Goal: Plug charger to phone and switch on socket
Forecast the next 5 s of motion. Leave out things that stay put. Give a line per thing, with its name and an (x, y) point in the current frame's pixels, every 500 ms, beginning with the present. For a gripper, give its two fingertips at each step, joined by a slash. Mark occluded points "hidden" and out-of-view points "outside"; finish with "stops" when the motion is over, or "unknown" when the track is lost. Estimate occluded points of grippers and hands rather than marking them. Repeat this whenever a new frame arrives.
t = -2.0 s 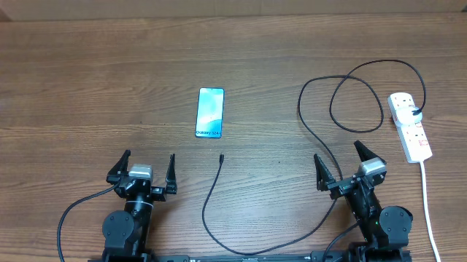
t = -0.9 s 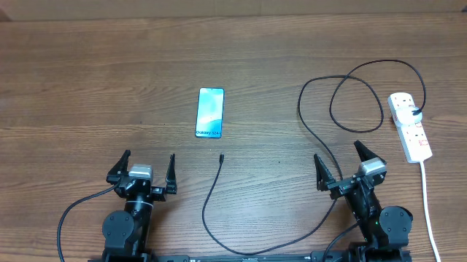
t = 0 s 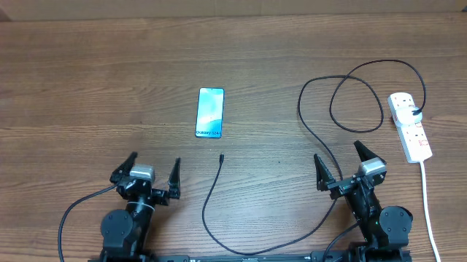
robot's left gripper: (137, 153)/(176, 159) (132, 154)/(172, 159) (152, 144)/(189, 138) (181, 148)/(182, 147) (191, 153)/(191, 153) (180, 158)/(203, 149) (170, 113)/(208, 106) (184, 106)/(221, 103) (187, 120)/(221, 117) (188, 129)/(220, 126) (188, 134)/(220, 131)

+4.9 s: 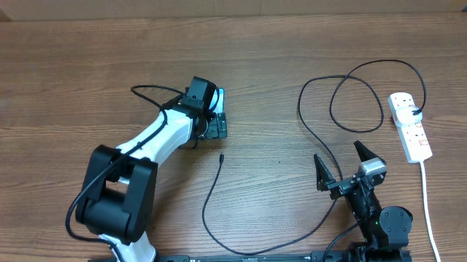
blue-screen smartphone: (209, 113) (209, 113) (207, 112) (208, 116) (208, 122) (208, 127) stops
robot's left gripper: (188, 132)/(220, 129) (187, 130)/(218, 127) (194, 121)/(216, 119) (196, 132)/(218, 131) (189, 149)/(221, 148) (192, 138)/(224, 140) (195, 136)/(222, 138) (192, 133)/(219, 136) (193, 134)/(218, 136) (190, 136)/(219, 138) (191, 128)/(223, 130)

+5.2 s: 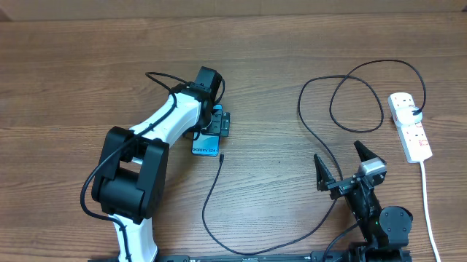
blue-screen smartphone: (207, 130) (204, 138) (203, 140) (202, 142) (202, 142) (203, 141) (203, 141) (203, 141) (203, 141) (209, 134) (232, 133)
robot's left gripper: (192, 129)/(222, 131) (191, 143)/(213, 141) (187, 145)/(219, 142) (186, 146)/(218, 143) (188, 146)/(217, 143) (190, 146)/(215, 143) (188, 146)/(216, 141) (190, 146)/(215, 141) (191, 146)/(214, 142) (202, 140)/(219, 131) (207, 140)/(222, 131)
robot's right gripper: (318, 155)/(355, 142) (318, 155)/(355, 142) (318, 155)/(355, 142) (318, 155)/(355, 142) (318, 155)/(355, 142) (318, 155)/(355, 142) (318, 155)/(355, 142) (317, 156)/(353, 142) (312, 160)/(344, 147) (308, 124)/(336, 118) (246, 138)/(263, 136)

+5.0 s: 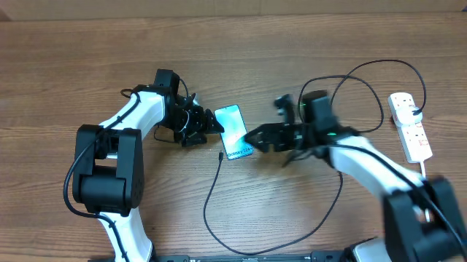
robot's left gripper: (207, 140)/(222, 131) (199, 138)/(224, 123) (214, 116)/(247, 108) (214, 131)/(242, 124) (220, 124)/(248, 119) (221, 127)/(249, 123) (220, 130)/(248, 127) (222, 130)/(244, 130) (230, 131)/(251, 128) (227, 131)/(257, 126) (228, 132)/(257, 127)
robot's right gripper: (242, 140)/(260, 137) (236, 144)/(256, 146) (265, 128)/(285, 138) (267, 130)/(289, 139) (241, 138)/(264, 142) (238, 141)/(261, 144) (239, 140)/(262, 144) (239, 140)/(262, 144) (234, 136)/(254, 142) (231, 140)/(240, 143) (233, 142)/(240, 145)

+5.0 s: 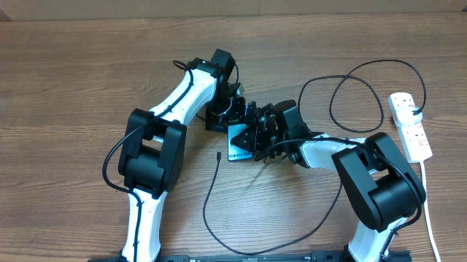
blue-screen smartphone: (241, 134) (240, 133) (249, 120) (249, 113) (245, 112) (243, 112) (237, 112) (219, 113) (199, 116) (191, 122) (182, 122)
robot's left gripper: (228, 132)/(257, 127) (229, 132)/(258, 128) (248, 126)/(263, 117) (259, 113)/(261, 108) (257, 111)/(258, 108) (257, 108)/(257, 107) (252, 111)/(252, 111) (226, 106)/(226, 106) (207, 115)/(207, 115) (203, 122)/(203, 122) (195, 119)/(195, 119)
robot's right gripper: (233, 142)/(240, 145) (237, 144)/(237, 144) (245, 133)/(245, 133) (245, 126)/(245, 126) (240, 126)/(240, 126) (234, 127)/(236, 129) (230, 122)/(240, 132) (244, 134)/(265, 143) (262, 133)/(293, 142) (265, 145)/(283, 149) (233, 161)/(244, 162)

